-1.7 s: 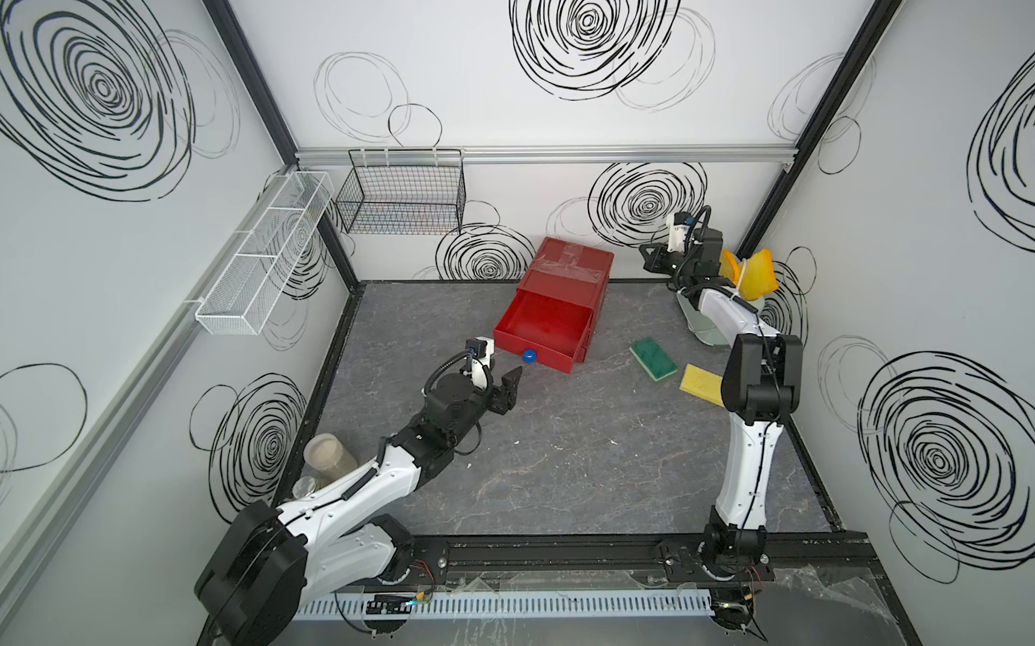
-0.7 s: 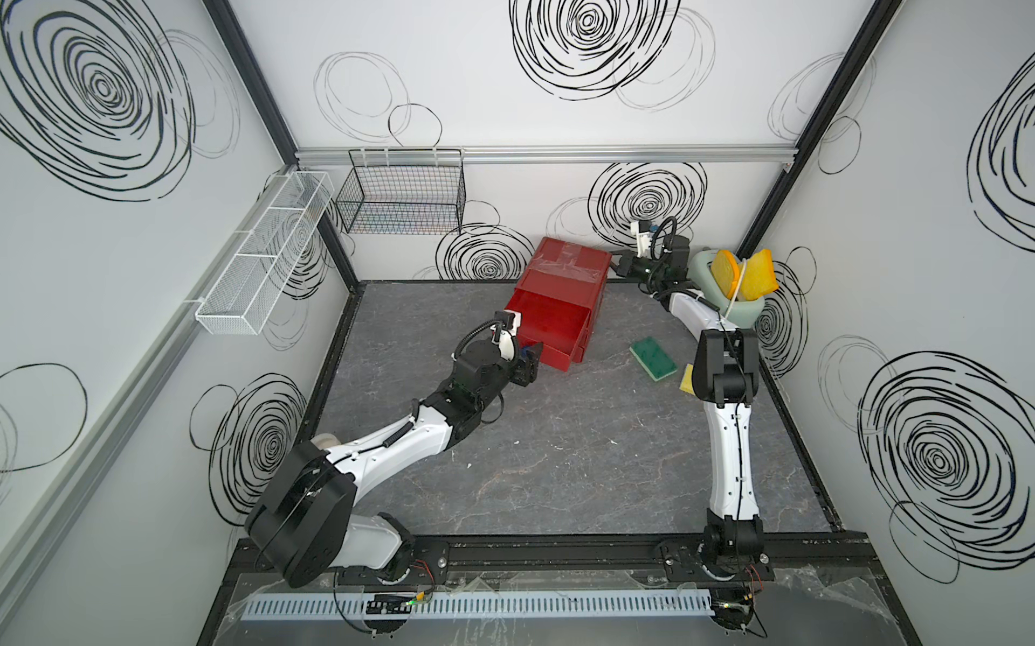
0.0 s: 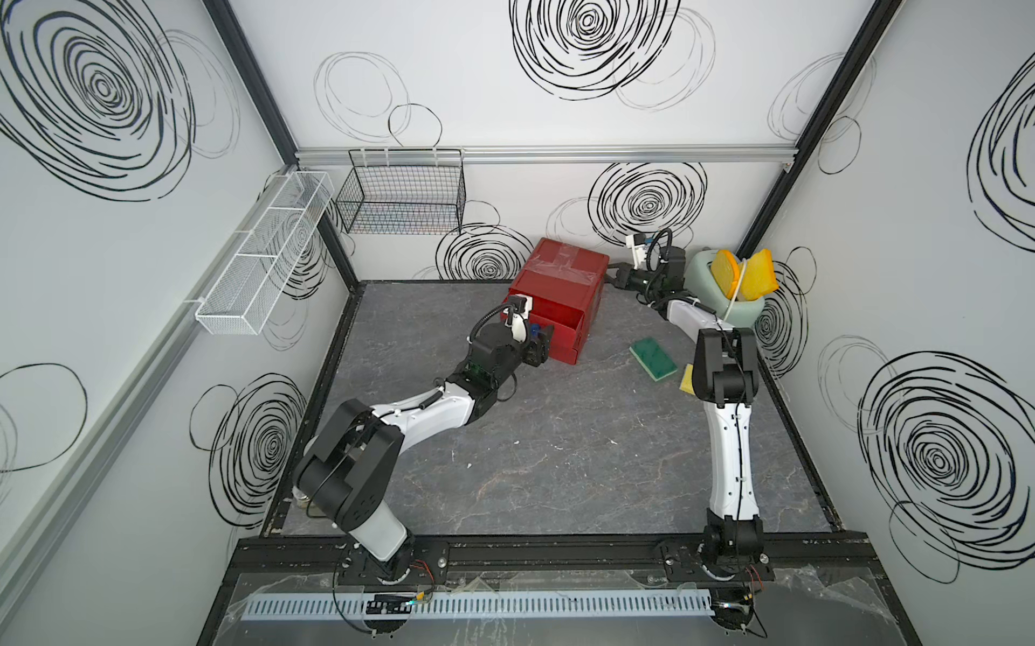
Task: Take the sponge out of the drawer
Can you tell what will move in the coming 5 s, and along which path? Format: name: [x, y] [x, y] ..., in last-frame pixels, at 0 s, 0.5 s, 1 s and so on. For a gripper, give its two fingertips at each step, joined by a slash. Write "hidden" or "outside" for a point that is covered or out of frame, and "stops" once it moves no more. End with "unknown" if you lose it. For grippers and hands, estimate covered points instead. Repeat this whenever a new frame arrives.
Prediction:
red drawer with blue knob: [553, 308] [551, 310] [550, 310] [550, 310] [550, 310] [550, 310] [550, 310] [550, 310] [546, 316] [539, 330] [530, 349]
light green sponge: hidden hidden hidden hidden hidden hidden hidden hidden hidden [551, 333] [542, 353]
left gripper: [542, 326]/[553, 329] [544, 320]/[555, 322] [528, 336]/[538, 339] [517, 351]/[527, 355] [523, 346]/[533, 351] [525, 340]/[537, 345] [527, 333]/[540, 337] [528, 332]/[541, 336] [524, 338]/[537, 343] [514, 353]/[527, 358] [507, 374]/[521, 379]
right gripper: [606, 270]/[606, 276] [604, 272]/[604, 278] [595, 259]/[597, 266] [568, 261]/[572, 268] [543, 279]/[548, 286] stops

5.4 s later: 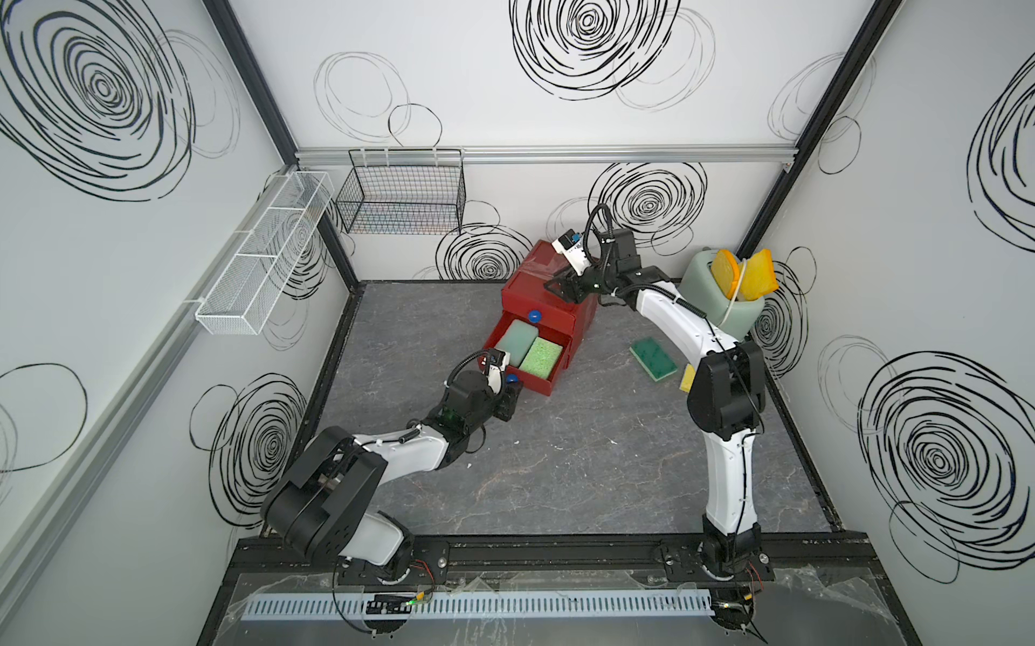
pale teal sponge: [516, 341] [514, 342] [514, 342] [514, 343] [513, 343] [513, 341] [538, 337] [564, 333] [603, 362] [645, 399] [645, 399]
left gripper: [506, 378]/[521, 383] [506, 381]/[521, 386] [496, 400]/[511, 403] stops
right gripper: [543, 284]/[548, 291] [526, 291]/[534, 297] [506, 335]/[526, 346] [504, 345]/[525, 357] [503, 346]/[524, 358] [503, 344]/[524, 355] [532, 343]/[550, 354] [562, 341]/[575, 352] [593, 362]/[600, 376] [624, 389]/[624, 407] [568, 367]/[578, 382]

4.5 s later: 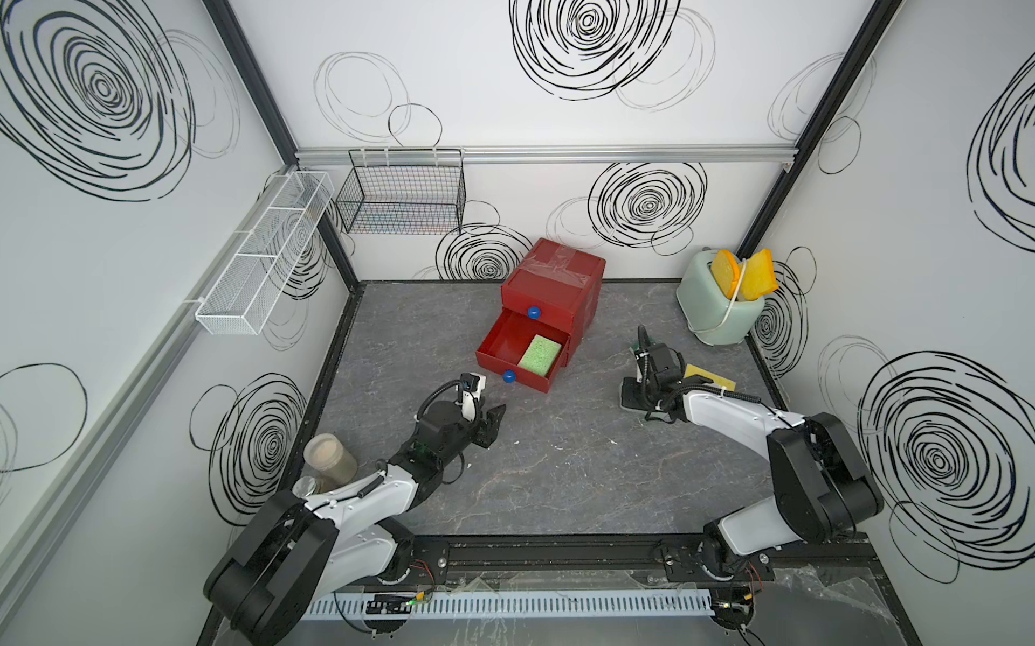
right gripper: [624, 389]/[624, 407] [568, 367]/[578, 382] [513, 344]/[532, 357] [517, 349]/[537, 362] [522, 354]/[542, 366] [526, 357]/[547, 369] [530, 352]/[549, 364] [533, 346]/[551, 359] [530, 351]/[549, 363] [530, 351]/[550, 363] [549, 352]/[565, 364]

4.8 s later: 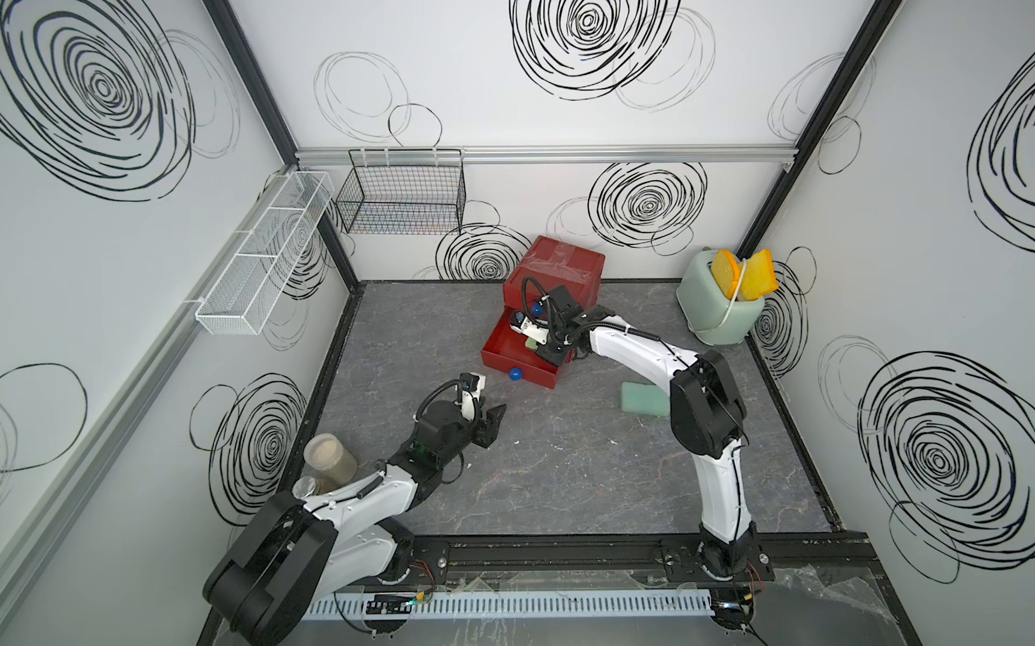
light green sponge: [542, 339] [578, 356] [614, 373] [650, 389] [654, 439] [655, 449] stops
left gripper: [492, 402]/[506, 405] [492, 402]/[506, 405] [492, 402]/[506, 405] [492, 402]/[506, 405] [493, 402]/[508, 405] [491, 401]/[505, 404] [497, 390]/[509, 393] [507, 381]/[517, 382] [517, 376]/[527, 377] [527, 362]/[537, 365] [529, 354]/[538, 357]
right gripper: [535, 346]/[553, 357] [570, 362]/[583, 375] [604, 378]/[612, 394] [639, 394]/[642, 412] [632, 432]/[635, 452] [641, 375]/[642, 391] [633, 312]/[634, 323] [617, 277]/[620, 285] [600, 275]/[602, 283] [585, 287]/[587, 294] [585, 282]/[587, 290]

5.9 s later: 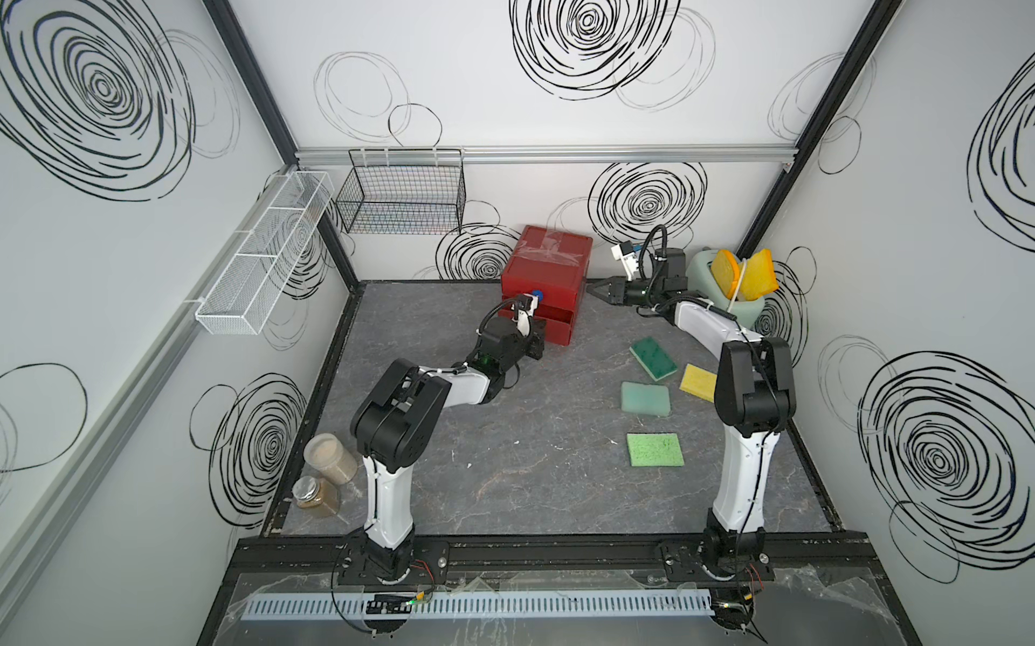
red drawer cabinet: [547, 284] [547, 284] [547, 284] [547, 284] [546, 284] [544, 285] [549, 300] [544, 326] [539, 351] stops
empty red drawer with blue knob: [547, 271] [547, 271] [547, 271] [547, 271] [546, 271] [544, 273] [549, 288] [544, 316] [539, 342] stops
red drawer with blue knob: [542, 300] [543, 297] [544, 293] [545, 291] [545, 290] [544, 292] [549, 306] [544, 333] [539, 359] stops
red drawer with blue knob: [545, 308] [545, 308] [545, 308] [545, 308] [544, 308] [543, 310] [548, 324] [544, 350] [538, 376] stops
left gripper: [537, 321]/[547, 325] [530, 322]/[538, 325] [523, 323]/[530, 326] [510, 318]/[516, 321] [483, 292]/[487, 296] [500, 285]/[503, 292] [507, 313]/[511, 320] [500, 345]/[503, 353] [491, 362]/[495, 370] [481, 388]/[489, 391] [508, 424]/[520, 427]
right gripper: [585, 283]/[587, 291] [589, 283]/[591, 291] [592, 284]/[594, 291] [594, 284]/[596, 290] [588, 283]/[590, 290] [581, 290]/[582, 297] [590, 310]/[590, 318] [587, 340]/[587, 348] [584, 346]/[585, 354] [576, 297]/[579, 303] [555, 297]/[559, 304]

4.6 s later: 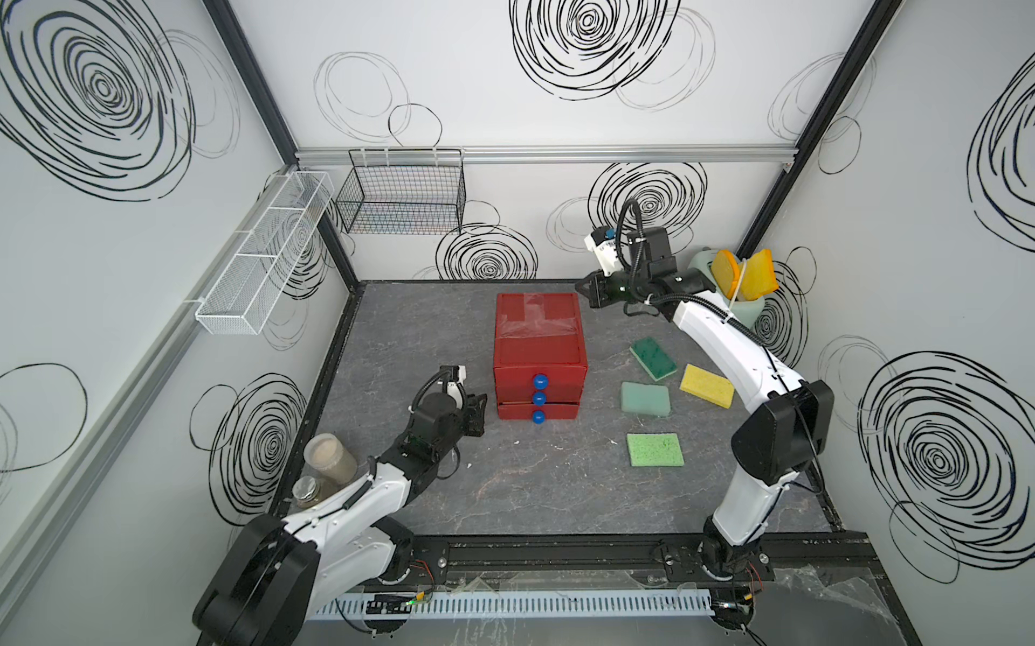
red drawer with blue knob: [539, 381] [539, 381] [539, 380] [539, 379] [539, 378] [539, 378] [535, 384] [528, 401] [520, 417] [516, 427] [516, 429]
left gripper: [479, 394]/[488, 396] [515, 432]/[527, 435] [525, 431]/[539, 435] [529, 421]/[544, 425] [532, 413]/[548, 416] [532, 411]/[547, 415] [528, 417]/[543, 420] [519, 434]/[534, 437] [510, 452]/[525, 453] [505, 463]/[519, 465] [505, 467]/[519, 469]
right gripper: [574, 284]/[577, 291] [550, 300]/[554, 307] [545, 304]/[550, 310] [545, 304]/[550, 310] [545, 304]/[550, 310] [545, 304]/[550, 310] [546, 302]/[550, 308] [547, 298]/[552, 304] stops

